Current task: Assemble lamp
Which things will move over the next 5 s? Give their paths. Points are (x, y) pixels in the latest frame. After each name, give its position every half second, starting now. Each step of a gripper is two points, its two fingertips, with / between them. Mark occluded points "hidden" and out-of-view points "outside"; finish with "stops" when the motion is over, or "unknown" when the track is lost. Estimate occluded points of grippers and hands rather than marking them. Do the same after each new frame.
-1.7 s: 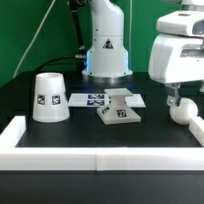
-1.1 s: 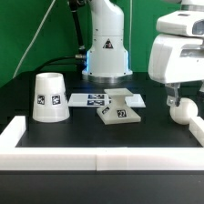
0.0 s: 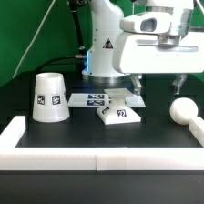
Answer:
white lamp base: (119, 108) (119, 108) (119, 108) (119, 108) (119, 108) (119, 108) (120, 110) (129, 115) (147, 126) (169, 132) (183, 135)
gripper: (141, 94)/(170, 92) (109, 86)/(138, 84) (110, 87)/(139, 85) (104, 90)/(133, 88) (104, 95)/(132, 93) (107, 97)/(129, 96) (107, 97)/(129, 96) (112, 102)/(135, 100) (132, 111)/(159, 112) (154, 117)/(183, 119) (169, 122)/(198, 123)

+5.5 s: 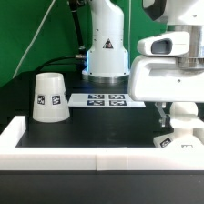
gripper: (170, 125)/(200, 125) (165, 124)/outside (169, 98)/outside (174, 98)/outside (163, 95)/(197, 98) (150, 94)/(183, 99) (166, 90)/(200, 95) (168, 94)/(201, 96) (167, 99)/(201, 97) (166, 99)/(199, 98) (168, 102)/(201, 102)

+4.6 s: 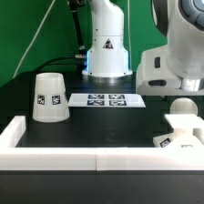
white light bulb: (184, 111) (184, 111) (184, 111) (184, 111) (181, 99) (175, 80) (174, 75) (174, 75) (179, 74) (183, 71) (184, 70)
gripper: (168, 98)/(201, 98) (168, 104)/(201, 104) (168, 111)/(200, 112) (170, 114)/(196, 115) (166, 104)/(193, 104) (160, 80)/(189, 79) (158, 81)/(188, 79) (159, 76)/(191, 73) (163, 75)/(196, 72) (169, 66)/(202, 63) (164, 66)/(197, 64)

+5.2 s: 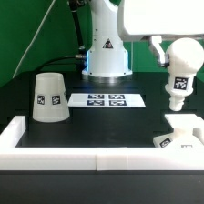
white light bulb: (183, 70) (187, 75) (193, 82) (190, 87) (186, 92) (187, 94) (186, 93) stops
gripper: (169, 65)/(202, 64) (174, 69)/outside (179, 75)/outside (174, 81)/outside (172, 88)/(202, 86) (170, 87)/outside (167, 82)/outside (167, 74)/outside (164, 82)/(202, 78) (166, 87)/(202, 82) (169, 88)/(200, 84)

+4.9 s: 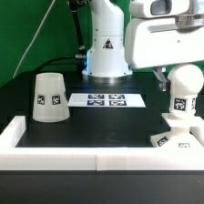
white light bulb: (184, 94) (185, 95) (189, 94) (188, 94) (189, 95) (189, 95) (189, 95) (189, 95) (188, 95) (186, 95) (184, 95)
gripper: (169, 88)/(200, 84) (169, 88)/(201, 85) (173, 86)/outside (175, 85)/outside (180, 84)/outside (172, 83)/outside (168, 85)/outside (173, 89)/outside (176, 90)/outside (180, 91)/(198, 83) (178, 91)/(190, 84)

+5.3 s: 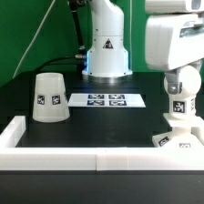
white lamp base: (183, 137) (185, 137) (185, 137) (186, 138) stops
white light bulb: (183, 95) (185, 95) (185, 95) (186, 96) (188, 96) stops
gripper: (175, 91)/(191, 84) (170, 89)/(201, 86) (167, 88)/(202, 88) (168, 87)/(202, 90) (175, 86)/(200, 92) (177, 86)/(197, 94) (172, 86)/outside (168, 89)/outside (169, 91)/outside (173, 93)/outside (177, 93)/(199, 84)

